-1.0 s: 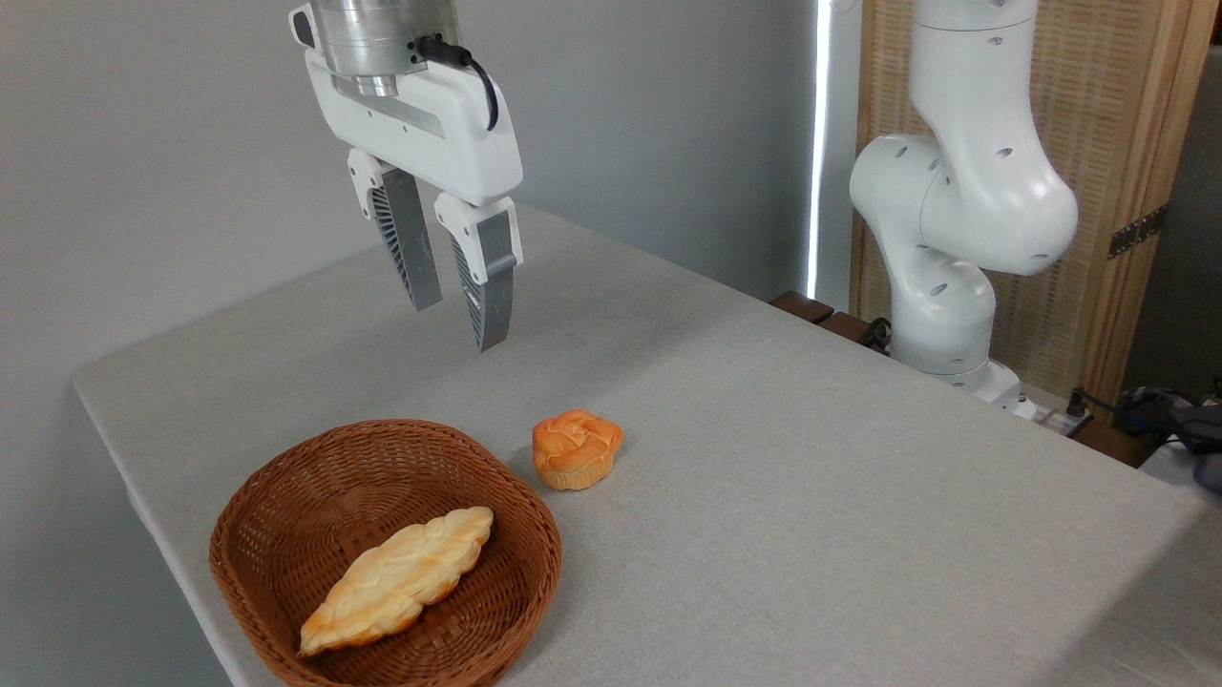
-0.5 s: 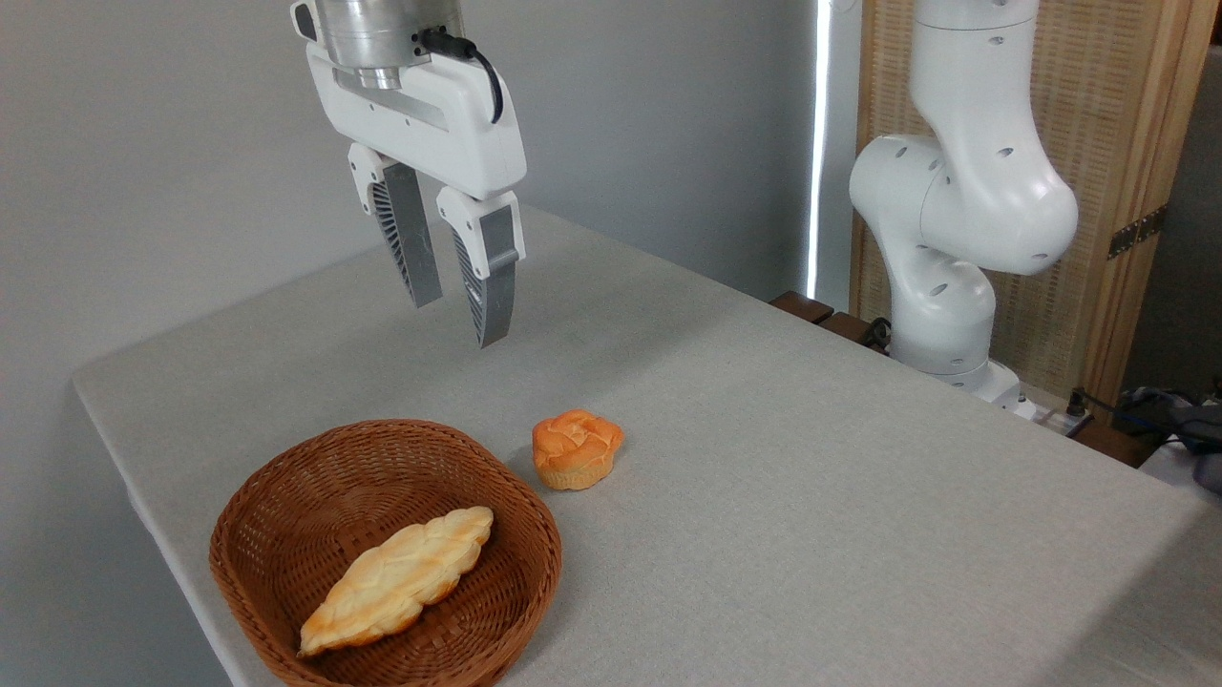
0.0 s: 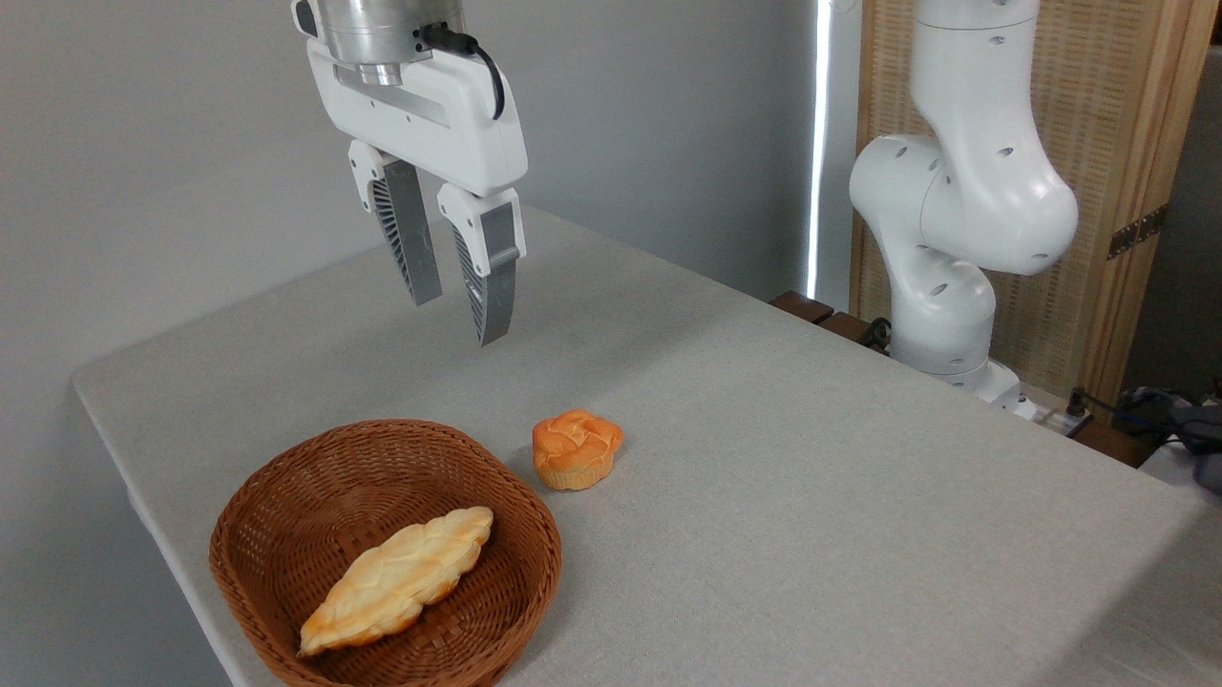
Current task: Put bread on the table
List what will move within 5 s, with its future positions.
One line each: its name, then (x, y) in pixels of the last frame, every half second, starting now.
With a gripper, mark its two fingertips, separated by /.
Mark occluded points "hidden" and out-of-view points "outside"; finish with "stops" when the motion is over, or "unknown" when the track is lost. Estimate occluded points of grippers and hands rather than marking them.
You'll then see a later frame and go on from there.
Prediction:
robot gripper: (430, 300)/(493, 340) (428, 300)/(491, 340) (418, 302)/(483, 344) (401, 307)/(466, 351) (370, 366)/(433, 416) (367, 460)/(428, 517) (390, 497)/(447, 551) (400, 524)/(453, 575) (403, 535)/(442, 584) (406, 542)/(438, 583) (398, 517)/(428, 553)

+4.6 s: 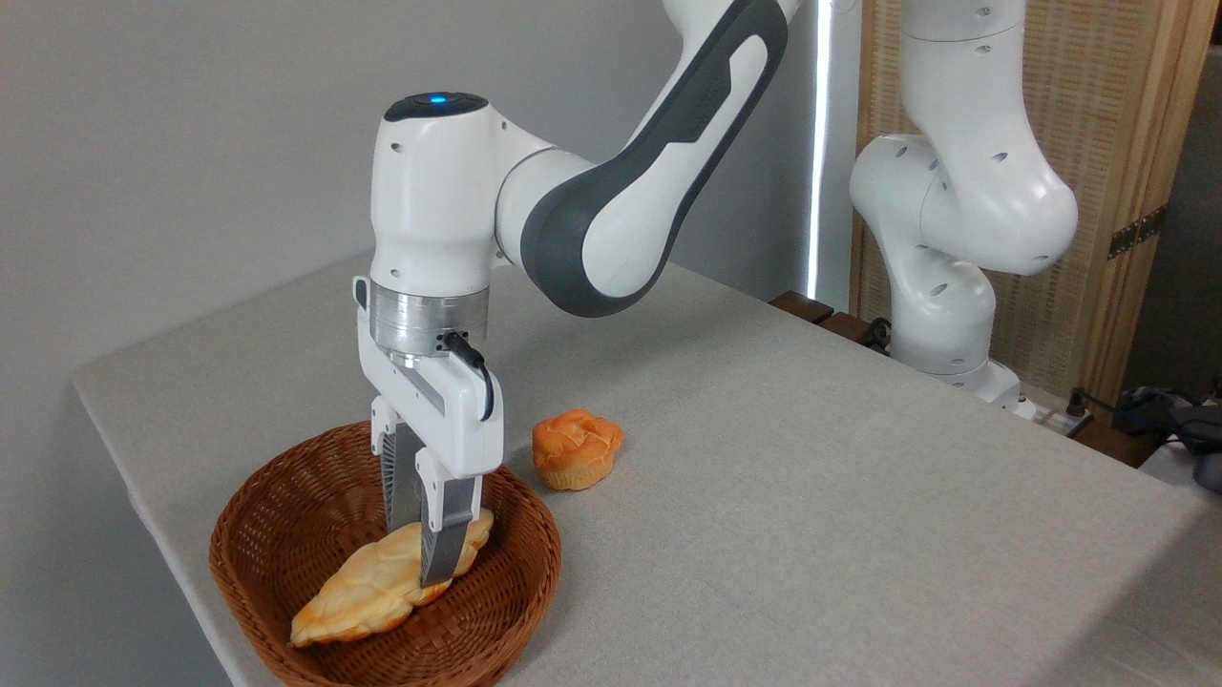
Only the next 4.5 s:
long braided bread: (389, 578) (381, 552) (421, 512) (535, 451) (586, 441) (623, 444) (659, 447) (693, 481) stops
robot gripper: (407, 544)/(437, 582) (396, 510)/(425, 546) (434, 467)/(461, 501) (545, 409)/(568, 441) (597, 402)/(619, 435) (635, 408)/(655, 443) (672, 414)/(691, 450) (637, 377)/(674, 436) (555, 310)/(610, 361) (481, 277)/(546, 317)

